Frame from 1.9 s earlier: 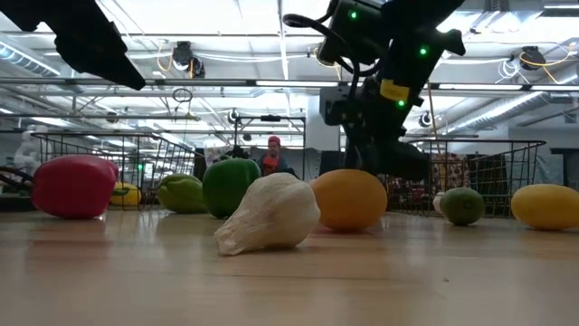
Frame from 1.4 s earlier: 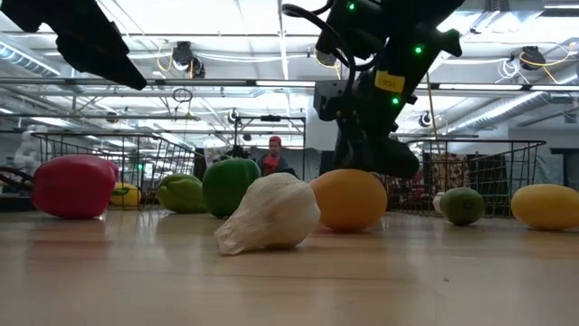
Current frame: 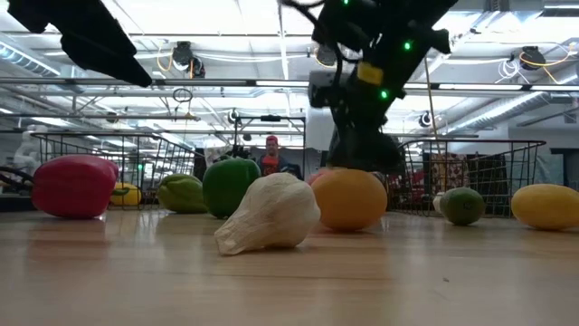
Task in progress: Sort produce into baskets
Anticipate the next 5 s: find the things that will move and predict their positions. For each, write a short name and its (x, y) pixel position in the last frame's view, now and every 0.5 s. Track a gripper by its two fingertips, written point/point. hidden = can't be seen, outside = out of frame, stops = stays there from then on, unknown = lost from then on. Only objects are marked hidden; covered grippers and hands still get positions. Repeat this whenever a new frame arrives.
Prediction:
round red fruit: (332, 190) (311, 149) (289, 120) (268, 91) (259, 78) (249, 73) (221, 53) (205, 60) (177, 98) (161, 112) (163, 120)
robot's left gripper: (147, 81)/(128, 51) (162, 72)/(153, 50) (195, 23)/(207, 15) (234, 30)/(245, 19) (240, 38)/(251, 22) (226, 38)/(233, 27) outside outside outside outside outside
robot's right gripper: (329, 160)/(329, 160) (299, 108)/(299, 108) (277, 66)/(277, 66) (267, 58)/(267, 58) (260, 45)/(260, 45) (257, 43)/(257, 43) (225, 19)/(225, 19) (210, 38)/(210, 38) (177, 85)/(177, 85) (174, 94)/(174, 94) (172, 93)/(172, 93)

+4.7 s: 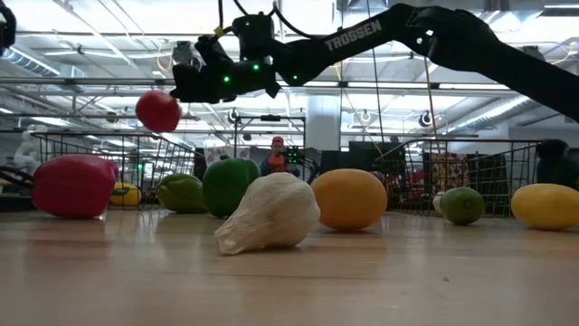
round red fruit: (158, 111) (167, 125) (172, 133) hidden hidden hidden hidden hidden hidden hidden hidden
robot's left gripper: outside outside outside outside outside outside (187, 52)/(188, 36) (219, 70)/(216, 52) (221, 69)/(213, 55) (220, 71)/(212, 58) (239, 55)/(226, 35)
robot's right gripper: (171, 92)/(171, 92) (170, 98)/(170, 98) (170, 103)/(176, 105) (215, 28)/(220, 33) (292, 3)/(289, 13) (306, 95)/(299, 101) (310, 145)/(306, 149) (369, 80)/(361, 88) (374, 53)/(365, 60) (328, 66)/(328, 68) (341, 84)/(339, 88)

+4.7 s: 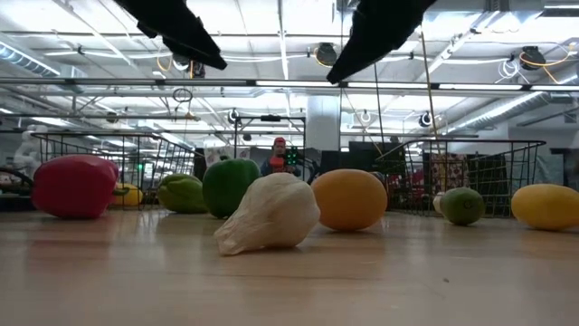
white garlic bulb: (271, 215) (271, 215) (271, 215) (271, 213) (271, 210) (271, 206) (304, 130) (365, 58) (416, 79) (436, 160) (425, 198)
robot's left gripper: (224, 66)/(216, 53) (230, 80)/(216, 61) (207, 88)/(176, 67) (185, 104)/(151, 85) (184, 105)/(149, 88) (183, 106)/(148, 89) (183, 106)/(148, 89) (182, 107)/(148, 89) (202, 93)/(176, 73) (279, 35)/outside (304, 44)/(298, 6)
robot's right gripper: (329, 80)/(330, 82) (351, 80)/(346, 90) (311, 55)/(294, 90) (291, 163)/(258, 168) (293, 201)/(260, 199) (279, 230)/(257, 222) (284, 139)/(264, 149) (366, 63)/(363, 55) (415, 93)/(427, 80) (426, 134)/(444, 120) (402, 79)/(424, 76)

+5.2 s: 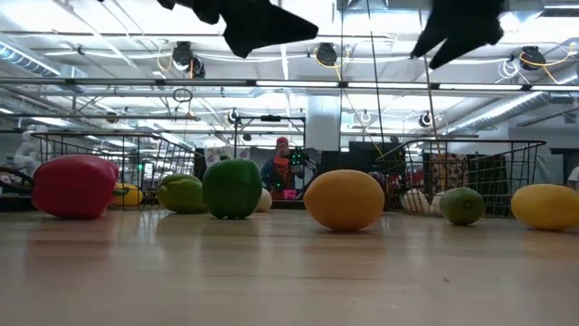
red and yellow apple: hidden hidden hidden hidden (575, 181) (511, 181) (421, 181) (386, 180) (380, 180) (374, 180) (369, 176)
robot's left gripper: (314, 26)/outside (308, 3)/outside (307, 0)/outside (307, 3)/outside (325, 62)/(322, 22) (336, 57)/(336, 13) (358, 67)/(362, 20) (384, 93)/(390, 48) (377, 111)/(381, 92) (382, 114)/(384, 104) (384, 109)/(384, 107)
robot's right gripper: (416, 56)/(430, 67) outside/(576, 17) outside outside outside outside (475, 181)/(475, 181) (438, 166)/(438, 166) (436, 165)/(436, 165) stops

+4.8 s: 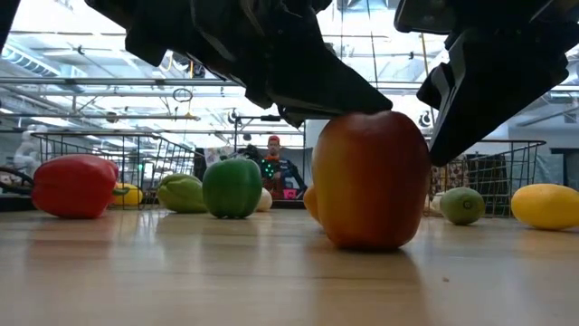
red and yellow apple: (372, 180) (364, 168) (280, 86) (220, 52) (180, 49) (170, 93) (166, 137) (170, 164) (169, 180) (162, 186) (161, 187)
robot's left gripper: (384, 109)/(384, 106) (379, 98)/(379, 97) (301, 39)/(301, 37) outside (175, 17)/(175, 17) (165, 68)/(166, 68) (174, 118)/(175, 118) (178, 150)/(179, 151) (177, 162)/(183, 163) (187, 111)/(195, 111) (185, 66)/(186, 57)
robot's right gripper: (434, 163)/(434, 163) (434, 162)/(434, 162) (410, 144)/(410, 144) outside outside outside outside outside outside outside (370, 53)/(370, 53)

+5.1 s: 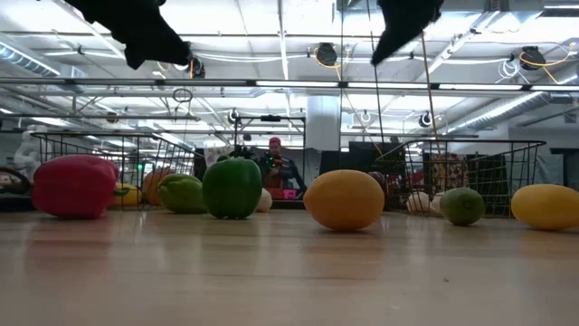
robot's left gripper: (187, 62)/(187, 53) (189, 59)/(188, 49) (198, 59)/(197, 51) (198, 64)/(199, 59) (207, 50)/(208, 44) (207, 49)/(208, 44) (205, 53)/(206, 48) stops
robot's right gripper: (373, 66)/(373, 66) (356, 112)/(356, 112) (355, 142)/(355, 142) (355, 148)/(364, 149) (357, 160)/(367, 160) (361, 168)/(366, 168) (367, 169)/(367, 169) (360, 167)/(362, 167) (361, 168)/(365, 168) (361, 167)/(362, 167) (372, 165)/(377, 164)

